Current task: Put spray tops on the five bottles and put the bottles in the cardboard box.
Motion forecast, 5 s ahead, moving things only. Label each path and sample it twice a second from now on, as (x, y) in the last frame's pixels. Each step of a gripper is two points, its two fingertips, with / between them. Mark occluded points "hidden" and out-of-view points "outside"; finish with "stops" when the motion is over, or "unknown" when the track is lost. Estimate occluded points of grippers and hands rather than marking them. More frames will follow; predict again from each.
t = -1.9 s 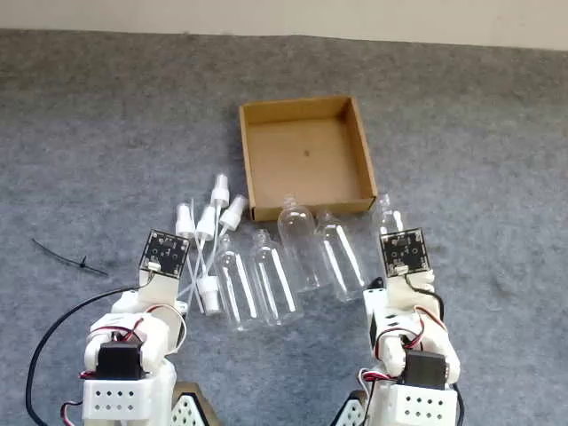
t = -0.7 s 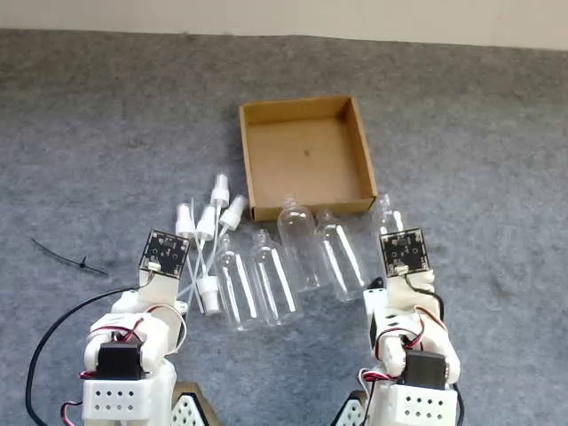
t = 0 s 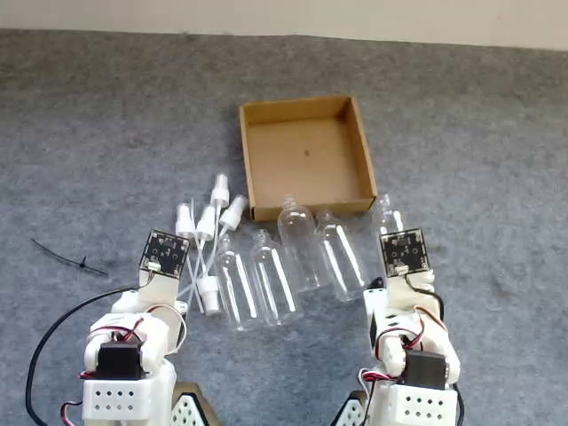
clear plastic bottle: (391, 240) (391, 240) (391, 240) (391, 240) (391, 240) (391, 240) (397, 242) (445, 250) hidden hidden hidden
right gripper: (380, 278)/(392, 276) (380, 278)/(392, 276) (384, 275)/(397, 273) (389, 272)/(402, 271) (393, 270)/(406, 268) (379, 234)/(400, 231) (379, 221)/(408, 219) (429, 250)/(464, 251) (458, 260)/(495, 263) (463, 252)/(499, 257) (467, 231)/(501, 239)

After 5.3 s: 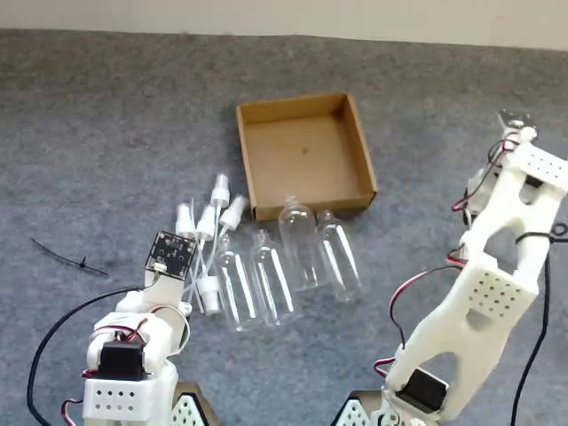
clear plastic bottle: hidden hidden hidden hidden hidden (359, 227) (358, 230) (358, 233) (358, 233) (356, 233) (329, 219)
white spray top: (188, 244) (188, 244) (188, 244) (186, 244) (183, 243) (180, 242) (174, 238) (171, 240) (171, 234) (153, 176) (128, 119)
white spray top: (200, 248) (200, 248) (200, 248) (198, 247) (196, 246) (194, 246) (193, 248) (196, 248) (198, 250) (193, 249) (188, 248)
white spray top: (220, 234) (220, 234) (220, 234) (220, 234) (220, 234) (220, 234) (220, 234) (220, 234) (220, 234) (214, 227) (209, 222)
white spray top: (204, 271) (204, 271) (204, 271) (204, 271) (204, 271) (204, 271) (204, 271) (204, 271) (201, 271) (193, 248) (191, 231)
left gripper: (162, 271)/(171, 272) (162, 271)/(171, 272) (132, 244)/(149, 251) (135, 229)/(161, 234) (141, 215)/(175, 217) (147, 200)/(188, 201) (151, 191)/(190, 192) (164, 208)/(196, 214) (168, 200)/(186, 203) (146, 138)/(165, 140) (107, 81)/(135, 78)
right gripper: (470, 217)/(502, 227) (459, 217)/(492, 227) (482, 126)/(523, 137) (436, 149)/(477, 153) (386, 179)/(425, 178) (341, 206)/(380, 199) (339, 210)/(380, 202) (338, 214)/(379, 205) (338, 214)/(379, 205) (336, 214)/(377, 205) (301, 200)/(342, 184)

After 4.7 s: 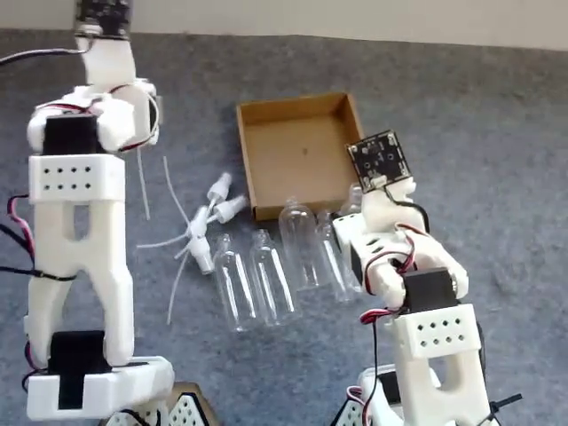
clear plastic bottle: (355, 234) (306, 206) (300, 230) (300, 230) (300, 230) (300, 231) (300, 232) (302, 232) (307, 231) (278, 198) (249, 181)
white spray top: (139, 146) (118, 96) (280, 99) (311, 99) (316, 113) (308, 147) (302, 188) (301, 212) (307, 211) (280, 163) (247, 138)
left gripper: (130, 106)/(149, 107) (87, 59)/(122, 53) (265, 58)/(303, 66) (305, 59)/(341, 68) (311, 75)/(345, 84) (291, 103)/(327, 115) (270, 132)/(309, 149) (239, 152)/(278, 167) (194, 158)/(227, 160) (191, 192)/(218, 190) (207, 214)/(236, 214)
right gripper: (334, 215)/(375, 206) (272, 187)/(314, 165) (270, 217)/(303, 192) (270, 217)/(304, 192) (270, 218)/(304, 194) (270, 219)/(304, 195) (270, 220)/(306, 195) (272, 219)/(310, 195) (279, 215)/(318, 195) (255, 175)/(294, 162) (223, 155)/(263, 144)

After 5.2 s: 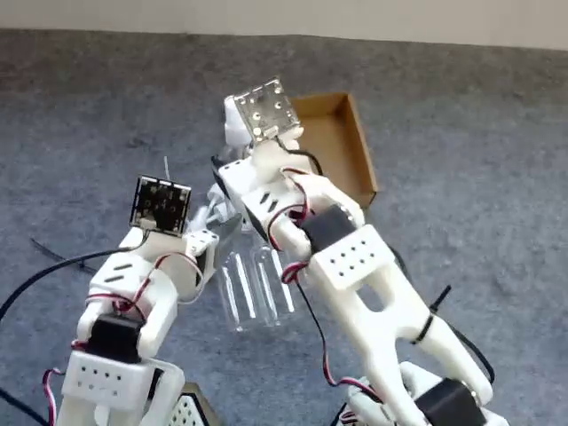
clear plastic bottle: (243, 185) (255, 186) (267, 199) (275, 213) (275, 230) (274, 239) (266, 232) (250, 224) (239, 226) (230, 231) (227, 237)
clear plastic bottle: (235, 285) (235, 285) (233, 287) (231, 288) (229, 289) (228, 290) (229, 290) (229, 290) (231, 291) (229, 293) (229, 300)
clear plastic bottle: (272, 279) (272, 279) (278, 292) (282, 302) (282, 309) (283, 312) (283, 311) (284, 312) (285, 312) (287, 314) (288, 316)
white spray top: (239, 142) (256, 146) hidden hidden hidden hidden hidden (208, 182) (192, 185) (179, 190) (176, 193)
white spray top: (188, 248) (188, 248) (188, 248) (188, 248) (188, 248) (188, 248) (188, 248) (186, 248) (179, 245) (174, 243) (173, 242)
white spray top: (208, 208) (208, 208) (208, 208) (208, 208) (209, 208) (209, 208) (209, 208) (208, 207) (205, 205) (201, 201) (199, 199)
white spray top: (191, 231) (191, 231) (192, 232) (195, 233) (200, 233) (203, 233) (203, 233) (202, 234) (201, 234) (195, 234) (190, 234)
left gripper: (211, 215)/(242, 216) (215, 215)/(249, 220) (197, 206)/(236, 209) (175, 198)/(218, 199) (146, 192)/(196, 190) (129, 188)/(183, 185) (129, 188)/(183, 185) (113, 188)/(166, 183) (75, 187)/(124, 180) (52, 190)/(100, 181) (54, 194)/(102, 187)
right gripper: (214, 158)/(256, 147) (227, 159)/(268, 148) (250, 166)/(287, 157) (260, 183)/(296, 172) (249, 213)/(290, 198) (241, 232)/(291, 212) (239, 235)/(304, 211) (233, 238)/(299, 212) (219, 240)/(273, 212) (211, 246)/(252, 219) (212, 252)/(245, 227)

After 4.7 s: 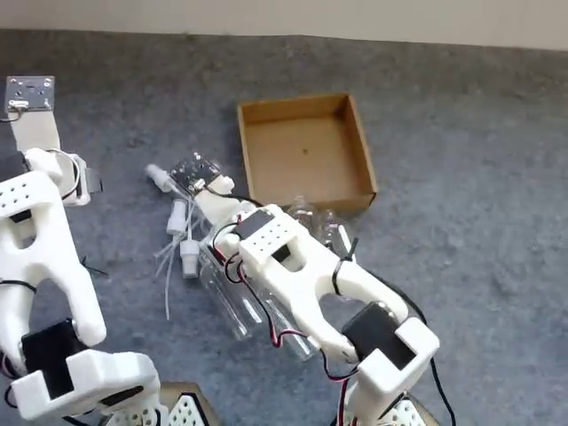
clear plastic bottle: (227, 235) (227, 237) (223, 235) (252, 242) (390, 233) (457, 239) stops
clear plastic bottle: (227, 296) (230, 304) (233, 306) stops
white spray top: (176, 193) (176, 193) (173, 200) (160, 221) (158, 226) (155, 228) (154, 227) (154, 231) (149, 231) (146, 232) (152, 240)
left gripper: (53, 193)/(101, 185) (55, 195)/(103, 188) (59, 193)/(107, 186) (82, 195)/(128, 190) (118, 198)/(163, 192) (128, 203)/(174, 194) (114, 203)/(158, 190) (113, 207)/(153, 195) (120, 205)/(154, 196) (130, 201)/(159, 195) (145, 204)/(172, 202)
right gripper: (211, 250)/(247, 225) (213, 253)/(245, 228) (206, 245)/(237, 222) (236, 244)/(269, 224) (375, 232)/(412, 229) (437, 247)/(477, 250) (435, 252)/(475, 255) (434, 252)/(474, 255) (434, 252)/(474, 255) (434, 252)/(474, 255) (435, 246)/(474, 250)

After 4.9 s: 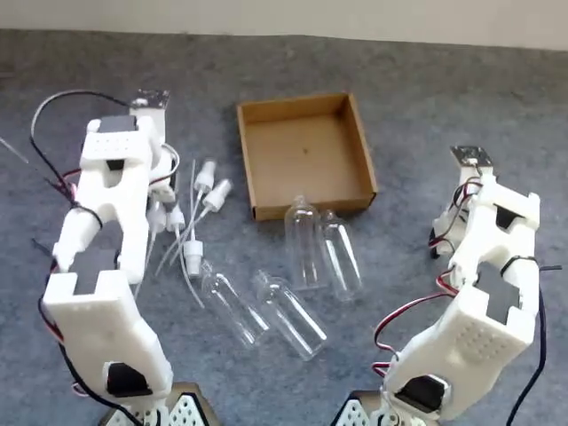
clear plastic bottle: (455, 241) (458, 234) (459, 231) (458, 232) (460, 232) (462, 231) (408, 205) (354, 180) (307, 169) (291, 215) (288, 226)
white spray top: (152, 238) (152, 249) (152, 253) (152, 253) (152, 253) (152, 253) (146, 211) (140, 169) (153, 128) (238, 92) (269, 84)
left gripper: (145, 201)/(172, 199) (147, 216)/(170, 216) (148, 222)/(169, 223) (148, 222)/(169, 223) (148, 222)/(169, 223) (148, 222)/(169, 223) (139, 173)/(161, 174) (130, 124)/(153, 125) (140, 76)/(166, 77) (228, 33)/(261, 36) (263, 25)/(297, 29)
right gripper: (433, 251)/(472, 254) (441, 227)/(480, 232) (443, 217)/(482, 224) (438, 230)/(477, 236) (437, 237)/(476, 242) (441, 233)/(479, 240) (386, 201)/(425, 201) (331, 168)/(371, 162) (283, 152)/(323, 140) (259, 200)/(298, 183) (254, 209)/(293, 193)

